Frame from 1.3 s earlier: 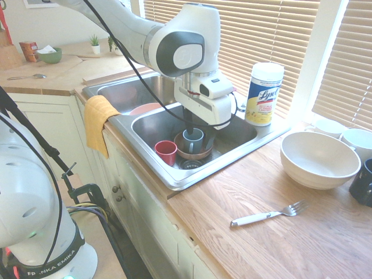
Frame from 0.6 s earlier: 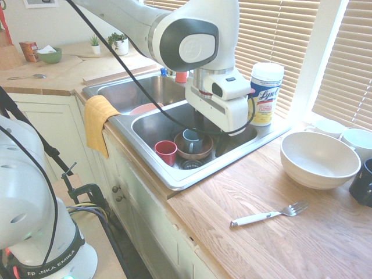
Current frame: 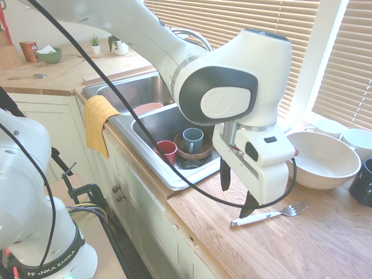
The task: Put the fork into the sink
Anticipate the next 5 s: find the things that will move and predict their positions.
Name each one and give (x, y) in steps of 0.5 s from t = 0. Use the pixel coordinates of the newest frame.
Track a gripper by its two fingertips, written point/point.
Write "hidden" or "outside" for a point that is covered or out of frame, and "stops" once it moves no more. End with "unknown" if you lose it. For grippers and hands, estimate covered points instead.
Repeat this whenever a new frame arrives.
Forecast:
white-handled fork: (270, 214) (270, 214) (270, 214) (269, 214) (269, 210) (257, 161) (221, 126) (206, 135) (201, 148) (199, 155) (196, 161)
robot gripper: (225, 190)/(242, 217) (235, 204)/(252, 232) (240, 210)/(253, 232) (243, 216)/(250, 227) (245, 216)/(248, 222) (237, 166)/(242, 172) (210, 132)/(215, 135) (197, 140)/(203, 143) (194, 153)/(201, 156) (192, 159)/(201, 163) (191, 164)/(202, 169)

